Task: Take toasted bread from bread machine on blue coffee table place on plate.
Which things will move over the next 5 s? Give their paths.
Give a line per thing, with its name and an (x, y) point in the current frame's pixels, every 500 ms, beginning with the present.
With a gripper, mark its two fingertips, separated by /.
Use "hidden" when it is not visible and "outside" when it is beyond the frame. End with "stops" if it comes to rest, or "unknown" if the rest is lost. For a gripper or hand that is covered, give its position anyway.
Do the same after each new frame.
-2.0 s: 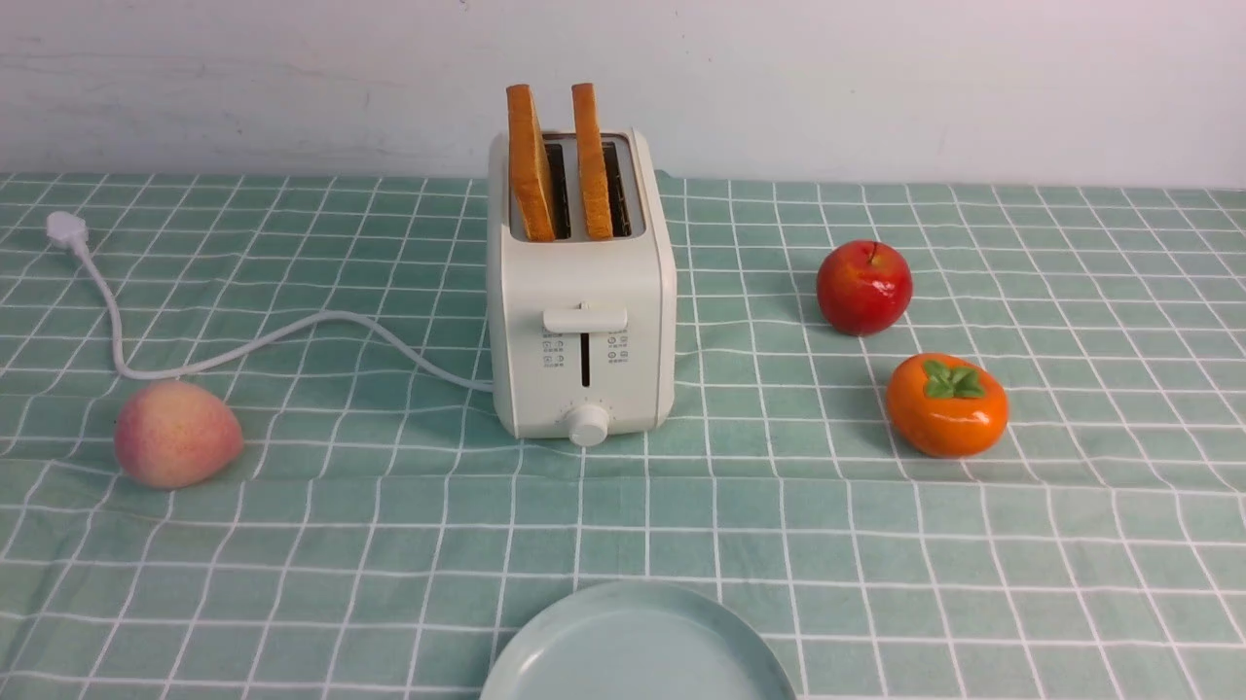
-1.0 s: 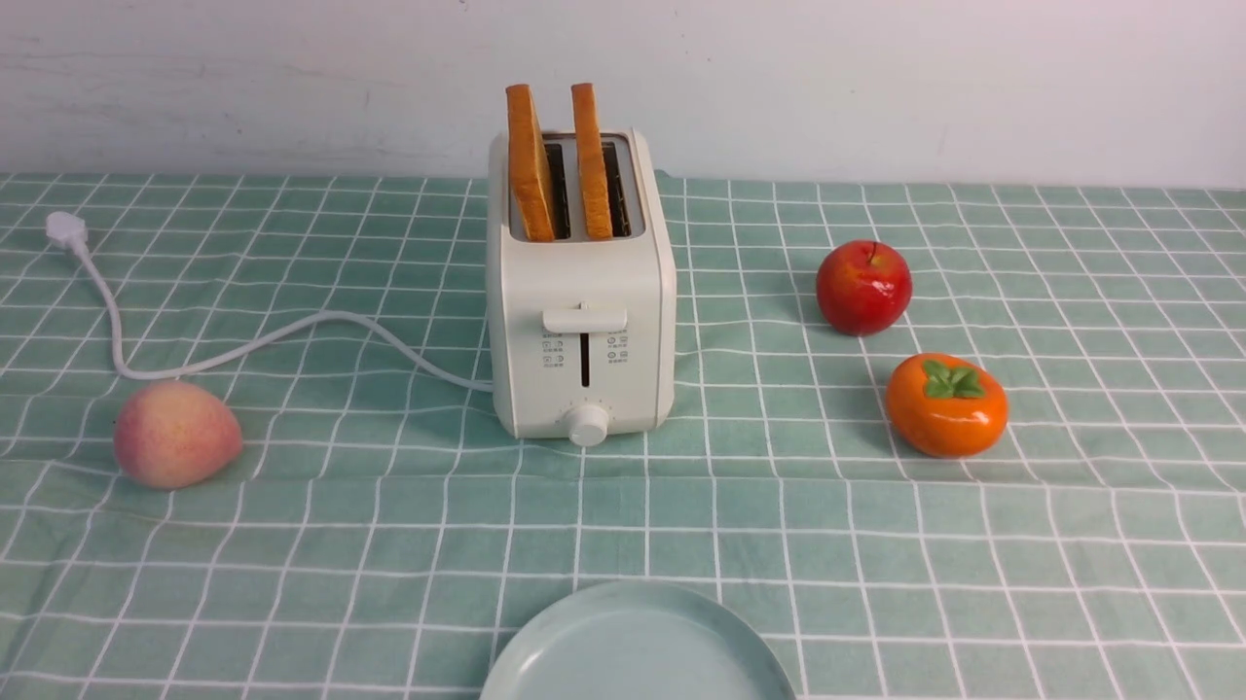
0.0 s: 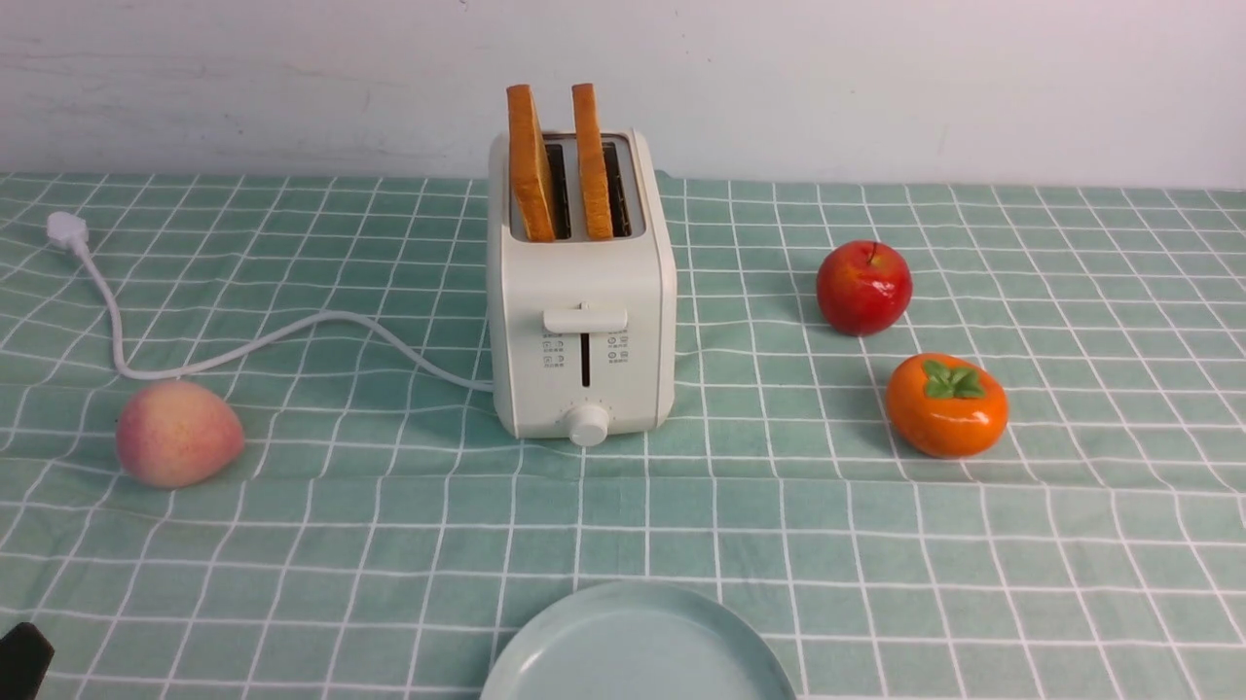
toast slice: (592, 165) (592, 165) (592, 165) (592, 165) (592, 165) (591, 157) (589, 142) (580, 210) (586, 513) (602, 671) (633, 681)
robot's left gripper: outside/(37, 652) outside outside outside/(9, 533) (206, 618)/(249, 578) (218, 631)/(261, 589) (217, 639)/(260, 598) (216, 644)/(260, 603) (214, 647)/(258, 606) (214, 647)/(258, 606) (234, 573)/(275, 536)
robot's right gripper: outside outside outside (1142, 318)/(1186, 334) (675, 221)/(715, 214) (549, 156)/(614, 158) (573, 173)/(603, 172) outside (659, 413)/(672, 412) (640, 667)/(655, 668) (694, 638)/(765, 617)

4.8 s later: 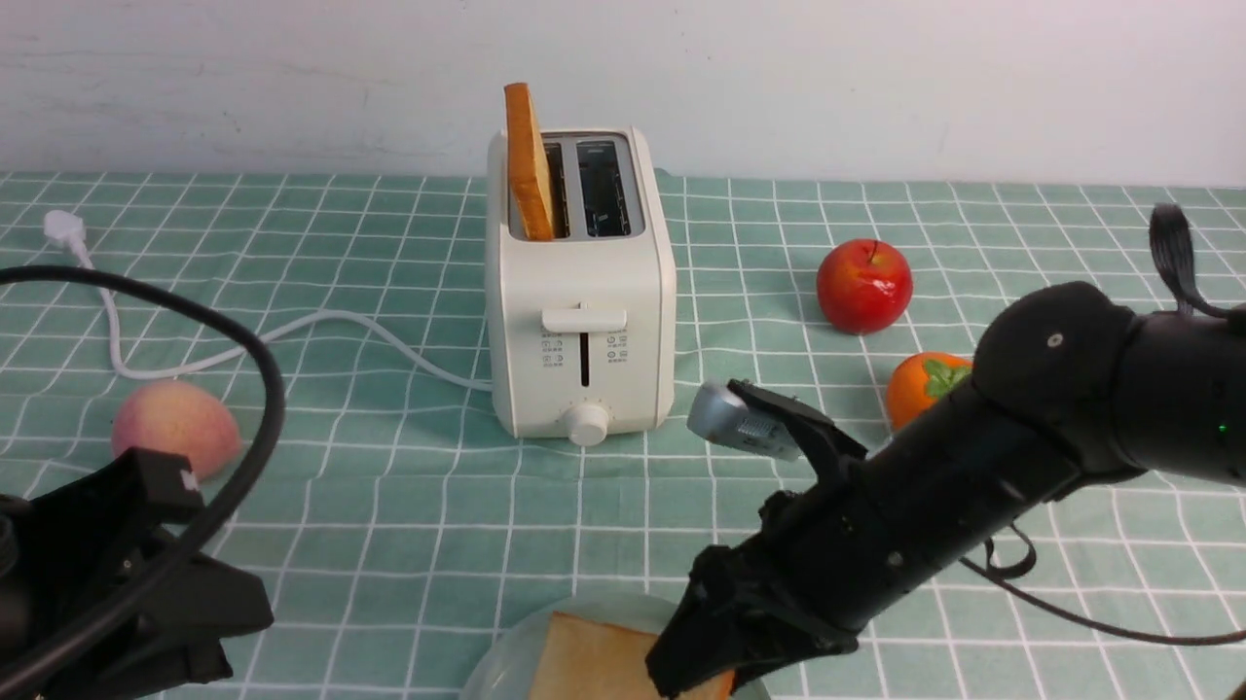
toast slice: (623, 677) (648, 688) stops
toast slice: (530, 165) (530, 165) (530, 165) (530, 165) (533, 166) (533, 168) (484, 107) (533, 251) (668, 620) (644, 651) (629, 661)
robot's left gripper: (214, 645)/(260, 605) (276, 303)/(306, 265) (480, 98)/(525, 67) (488, 181)/(532, 151) (495, 154)/(545, 125) (518, 153)/(565, 144) outside (427, 140)/(446, 137) (597, 637)/(608, 631) (560, 661)/(612, 634) (315, 439)/(383, 408)
robot's right gripper: (658, 678)/(710, 671) (833, 508)/(896, 496) (919, 522)/(972, 499) (934, 536)/(990, 511) (944, 542)/(1001, 513) (944, 546)/(1001, 517) (945, 551)/(1001, 522) (942, 541)/(998, 512) (937, 542)/(975, 525) (948, 534)/(948, 534) (923, 589)/(924, 588)

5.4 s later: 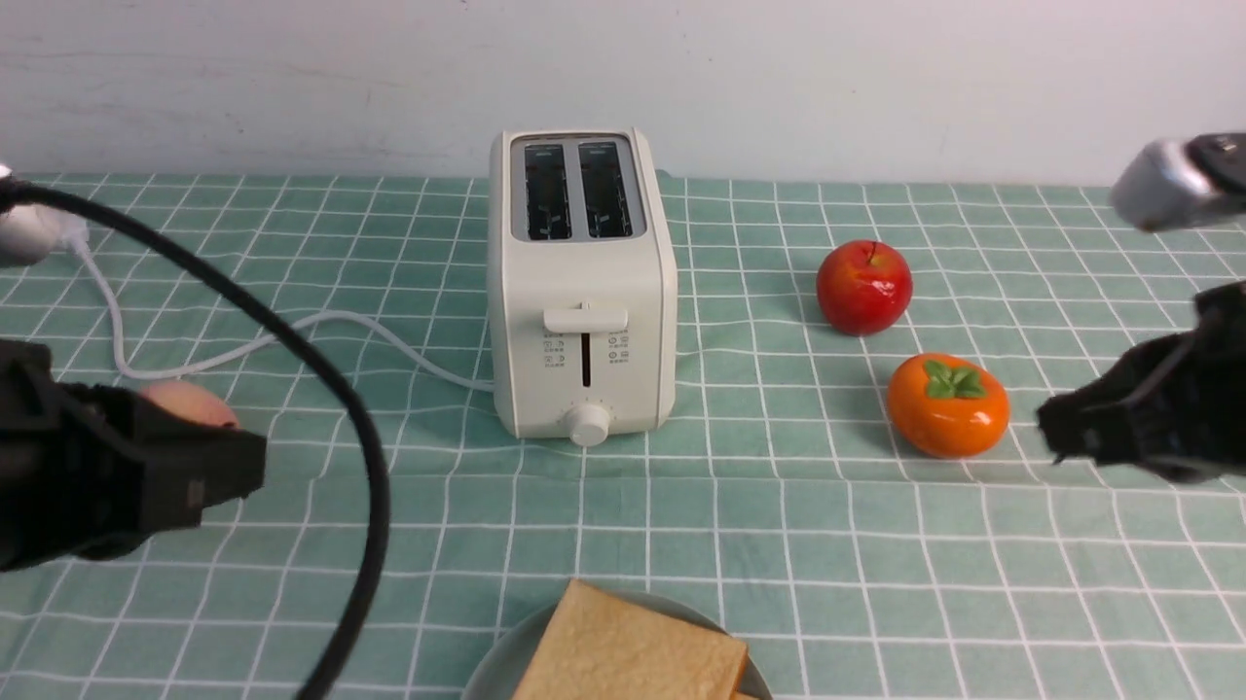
robot's left gripper: (249, 465)/(259, 466) (48, 656)/(48, 656) (35, 560)/(35, 560) (34, 560)/(34, 560) outside outside stops
robot's right gripper: (1052, 419)/(1057, 418) outside outside outside outside outside outside outside outside outside outside

